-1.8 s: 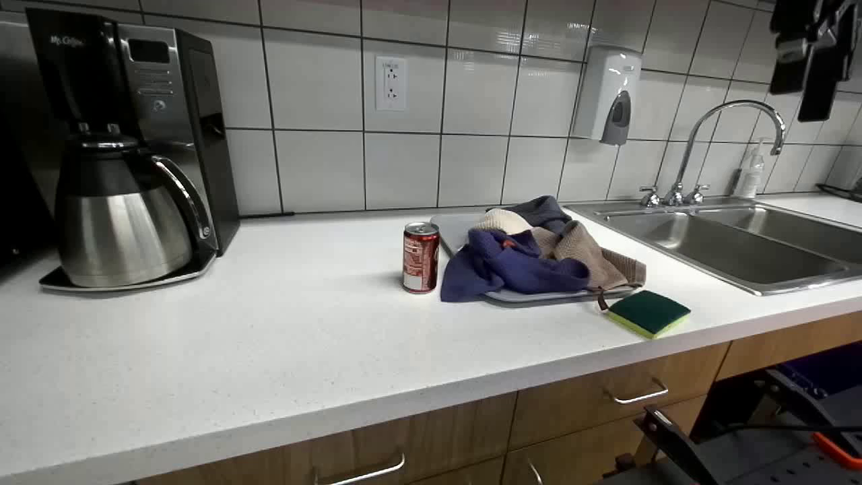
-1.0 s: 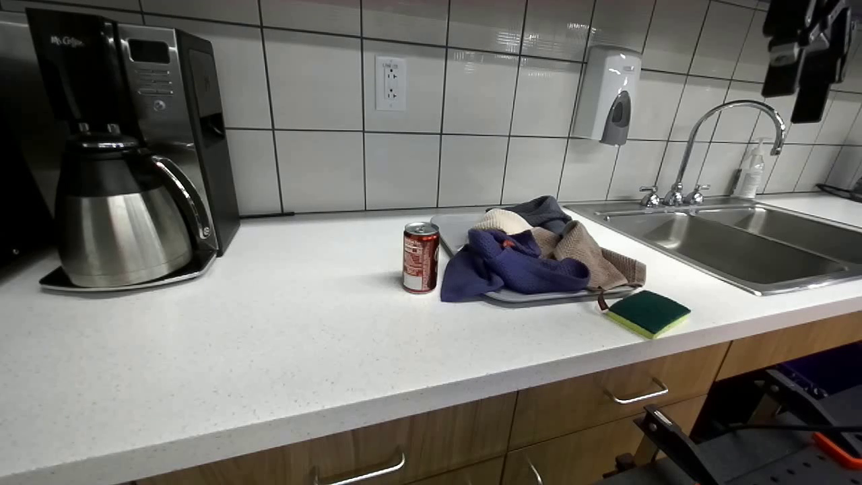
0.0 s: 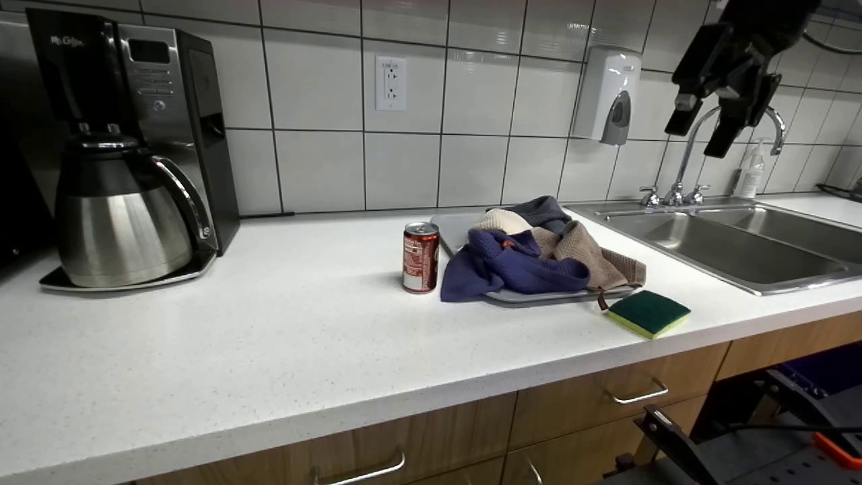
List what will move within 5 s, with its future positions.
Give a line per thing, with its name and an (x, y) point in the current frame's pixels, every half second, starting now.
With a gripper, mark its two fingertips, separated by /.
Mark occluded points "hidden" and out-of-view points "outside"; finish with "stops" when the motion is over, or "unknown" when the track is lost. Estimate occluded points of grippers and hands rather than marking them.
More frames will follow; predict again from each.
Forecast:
gripper: (710, 155)/(678, 137) (667, 176)/(633, 161) (625, 194)/(591, 185) (599, 205)/(564, 201) (575, 211)/(538, 210) (550, 222)/(511, 221) (538, 228)/(499, 226) (540, 243)/(501, 243) (535, 249)/(496, 250) (524, 249)/(486, 251) (522, 258)/(485, 259)

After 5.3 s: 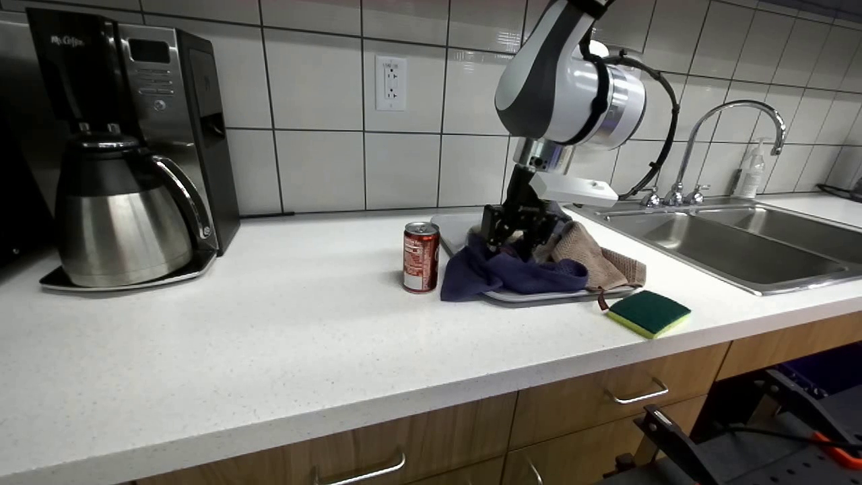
navy blue towel: (508, 268) (504, 266) (501, 263) (504, 249) (512, 231) (522, 217) (529, 199) (519, 182) (493, 174) (456, 170) (422, 173)
gripper: (520, 262)/(492, 263) (513, 263)/(507, 263) (509, 250)/(507, 250) (513, 229)/(511, 229) (524, 208)/(521, 207) (538, 190)/(536, 190) (544, 172)/(541, 171) (535, 153)/(532, 152) (502, 144)/(499, 144) (461, 123)/(457, 123) (425, 118)/(421, 118)

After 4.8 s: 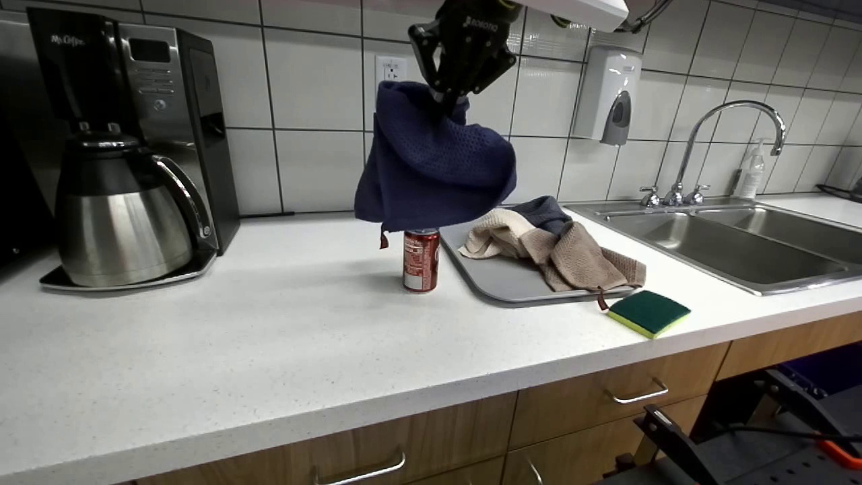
navy blue towel: (432, 164) (406, 186) (372, 209) (352, 241) (340, 275) (332, 305) (330, 323) stops
gripper: (439, 117)/(435, 117) (409, 136)/(405, 136) (369, 158)/(365, 159) (350, 187)/(346, 188) (341, 227)/(338, 229) (331, 262)/(327, 264) (331, 283)/(327, 284) (337, 282)/(317, 290) (359, 257)/(310, 275) (367, 225)/(312, 241) (382, 193)/(327, 208)

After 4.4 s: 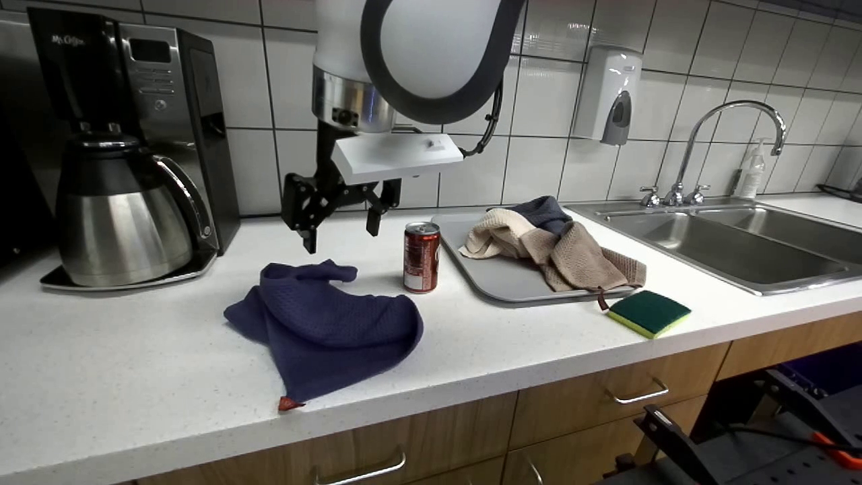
gripper: (367, 232)/(312, 249) (377, 199)/(322, 213) (413, 178)/(360, 189) (459, 162)/(407, 168) (505, 160)/(457, 163) (543, 169)/(498, 170) (570, 179)/(527, 180) (592, 193)/(549, 195) (610, 205)/(568, 209) (609, 215)/(565, 219) (597, 221)/(553, 223)

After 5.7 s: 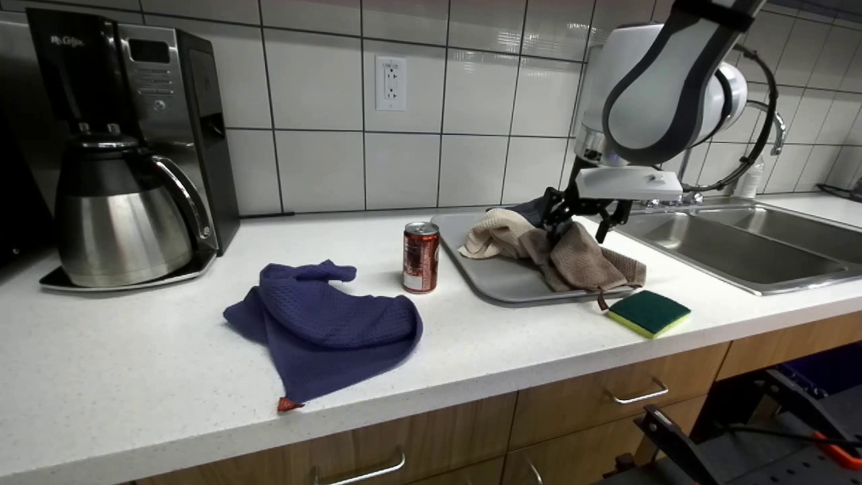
brown towel: (583, 260) (583, 262) (585, 263) (588, 265) (589, 264) (589, 261) (590, 251) (593, 233) (600, 213) (617, 198) (640, 199)
gripper: (596, 240)/(551, 241) (603, 251)/(558, 252) (598, 259)/(563, 259) (584, 261)/(575, 262) (582, 258)/(578, 258) (585, 239)/(581, 239) (594, 212)/(590, 212) (603, 184)/(598, 184) (616, 164)/(611, 163) (637, 151)/(632, 150) (662, 153)/(657, 152)

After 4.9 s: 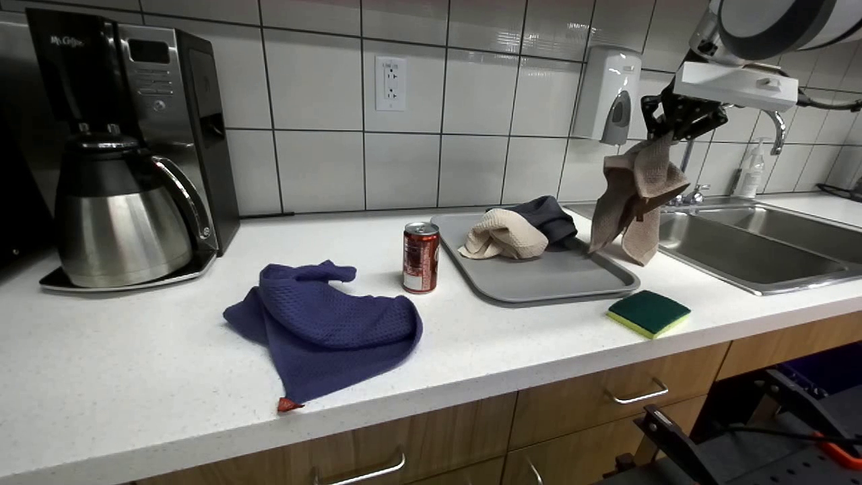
brown towel: (637, 198) (658, 205) (676, 214) (681, 222) (679, 232) (679, 243) (679, 254) (679, 262) stops
gripper: (658, 152)/(653, 152) (684, 158)/(679, 157) (700, 165)/(695, 164) (700, 178)/(695, 177) (696, 194)/(691, 194) (695, 216)/(690, 216) (690, 233)/(685, 233) (680, 247)/(675, 246) (680, 257)/(675, 257) (692, 258)/(666, 255) (710, 242)/(659, 236)

